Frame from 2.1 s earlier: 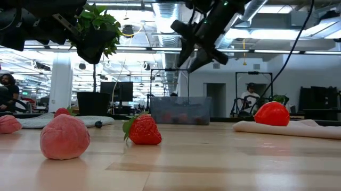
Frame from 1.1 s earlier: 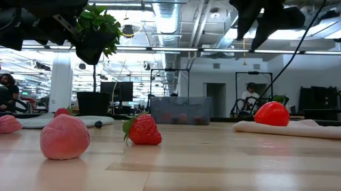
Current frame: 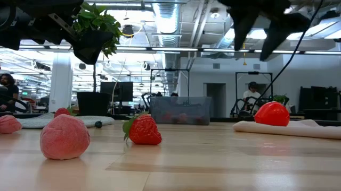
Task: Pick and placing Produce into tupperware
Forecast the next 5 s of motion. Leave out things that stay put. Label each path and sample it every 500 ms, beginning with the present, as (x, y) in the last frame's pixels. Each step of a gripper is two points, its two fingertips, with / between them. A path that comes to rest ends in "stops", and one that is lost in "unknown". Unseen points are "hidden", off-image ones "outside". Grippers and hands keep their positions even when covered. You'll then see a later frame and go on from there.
glossy red tomato: (272, 114) (272, 114) (272, 114) (271, 114) (267, 114) (263, 114) (264, 114) (264, 114) (252, 109) (222, 95) (196, 81)
robot's left gripper: (113, 34)/(84, 3) (113, 36)/(85, 5) (112, 38)/(84, 8) (112, 38)/(84, 8) (112, 38)/(84, 8) (112, 38)/(84, 8) (112, 42)/(84, 12) stops
robot's right gripper: (235, 52)/(262, 62) (252, 96)/(277, 90) (246, 95)/(273, 90) (252, 105)/(279, 99) (256, 120)/(284, 113) (244, 120)/(271, 115) (250, 132)/(278, 128) (250, 133)/(273, 130) (240, 127)/(263, 126) (209, 107)/(229, 109) (181, 84)/(199, 90)

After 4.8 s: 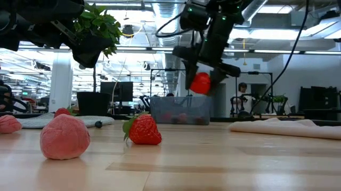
glossy red tomato: (200, 83) (190, 77) (181, 71) (182, 71) (183, 78) (183, 86) (176, 97) (163, 110) (160, 113) stops
robot's left gripper: (112, 41)/(85, 12) (112, 42)/(84, 14) (112, 42)/(84, 14) (112, 42)/(84, 14) (112, 43)/(84, 14) (111, 47)/(84, 20) (110, 46)/(82, 19) (110, 48)/(82, 22) (110, 53)/(86, 26) (106, 70)/(86, 44) (102, 77)/(77, 58)
robot's right gripper: (186, 90)/(204, 95) (176, 80)/(192, 87) (168, 71)/(183, 81) (169, 72)/(184, 81) (172, 84)/(188, 92) (171, 92)/(187, 100) (167, 90)/(186, 98) (164, 82)/(180, 91) (158, 56)/(175, 72) (174, 40)/(187, 54) (174, 100)/(185, 98)

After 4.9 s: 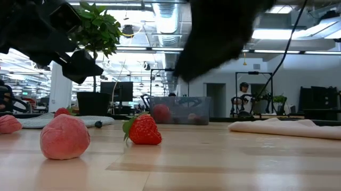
robot's left gripper: (103, 72)/(77, 52) (107, 103)/(76, 91) (121, 104)/(87, 91) (121, 109)/(90, 101) (116, 109)/(94, 103) (113, 107)/(100, 103) (116, 113)/(107, 110) (115, 114)/(107, 112) (114, 115)/(105, 113) (116, 116)/(108, 115) (114, 117)/(105, 115)
robot's right gripper: (172, 76)/(184, 81) (170, 129)/(183, 121) (155, 114)/(173, 113) (149, 151)/(170, 141) (145, 150)/(165, 142) (142, 150)/(162, 142) (141, 149)/(162, 142) (147, 145)/(155, 143) (147, 142)/(151, 141) (148, 148)/(161, 147) (150, 151)/(168, 147)

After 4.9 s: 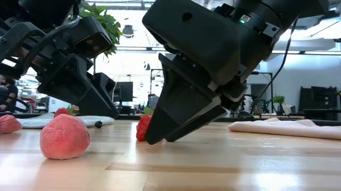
strawberry with green leaves: (149, 127) (147, 127) (145, 127) (145, 126) (145, 124) (156, 100) (170, 76) (172, 90) (174, 103) (175, 117) (175, 117)
robot's left gripper: (116, 116)/(108, 114) (113, 116)/(104, 114) (113, 116)/(104, 114) (113, 116)/(104, 114) (115, 115)/(107, 113) (116, 114)/(107, 112) (116, 114)/(107, 112) (116, 114)/(107, 112) (126, 114)/(122, 113) (135, 114)/(130, 114) (144, 133)/(140, 135)
robot's right gripper: (152, 152)/(171, 148) (145, 145)/(161, 142) (133, 138)/(151, 138) (135, 137)/(148, 137) (136, 132)/(149, 132) (139, 84)/(149, 88) (162, 79)/(170, 82) (169, 88)/(179, 91) (168, 88)/(182, 92) (168, 82)/(182, 85) (167, 63)/(180, 69)

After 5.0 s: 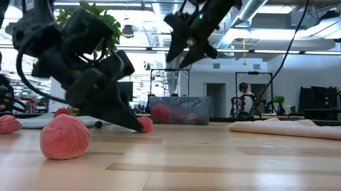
pink plush berry: (144, 125) (143, 124) (148, 99) (157, 79) (166, 68) (171, 98) (171, 117) hidden hidden (171, 118) (171, 118)
pink plush berry: (65, 137) (65, 137) (65, 137) (65, 137) (65, 137) (65, 137) (65, 137) (65, 137) (69, 137) (77, 136) (97, 123)
robot's left gripper: (144, 133)/(140, 135) (148, 137)/(145, 138) (156, 103)/(155, 101) (169, 68)/(171, 65) (167, 76)/(169, 73) (172, 96)/(176, 91) (164, 96)/(168, 83) (163, 71)/(165, 55) (162, 64)/(164, 48) (162, 64)/(164, 48) (159, 52)/(159, 34)
robot's right gripper: (167, 63)/(180, 69) (179, 36)/(191, 44) (211, 17)/(224, 26) (230, 23)/(245, 34) (236, 60)/(254, 71) outside/(176, 27) (135, 55)/(163, 80) (96, 142)/(133, 145) (58, 155)/(108, 154) (54, 160)/(97, 158) (83, 149)/(96, 149)

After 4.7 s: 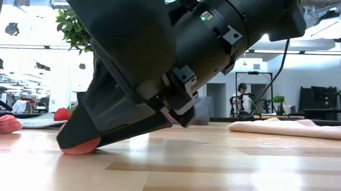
pink plush berry: (80, 135) (108, 115) (136, 92) (158, 66) (180, 75) (187, 105) (181, 118) stops
small dark blueberry: hidden hidden (99, 124) (99, 124) (99, 124) (99, 124) (99, 124) (99, 124) (99, 124) (106, 124) (109, 124)
robot's left gripper: (162, 64)/(164, 47) (150, 37)/(150, 19) (119, 19)/(115, 1) (90, 51)/(90, 37) (87, 71)/(86, 56) (88, 86)/(87, 74) (93, 109)/(93, 103) (99, 126)/(94, 125) (100, 126)/(99, 126) (105, 121)/(105, 121) (121, 106)/(121, 106)
robot's right gripper: (68, 158)/(92, 157) (106, 140)/(117, 140) (129, 95)/(136, 96) (154, 65)/(159, 66) (175, 78)/(179, 78) (184, 94)/(192, 95) (183, 94)/(193, 96) (185, 95)/(194, 97) (185, 95)/(194, 96) (185, 95)/(194, 97) (188, 97)/(197, 98)

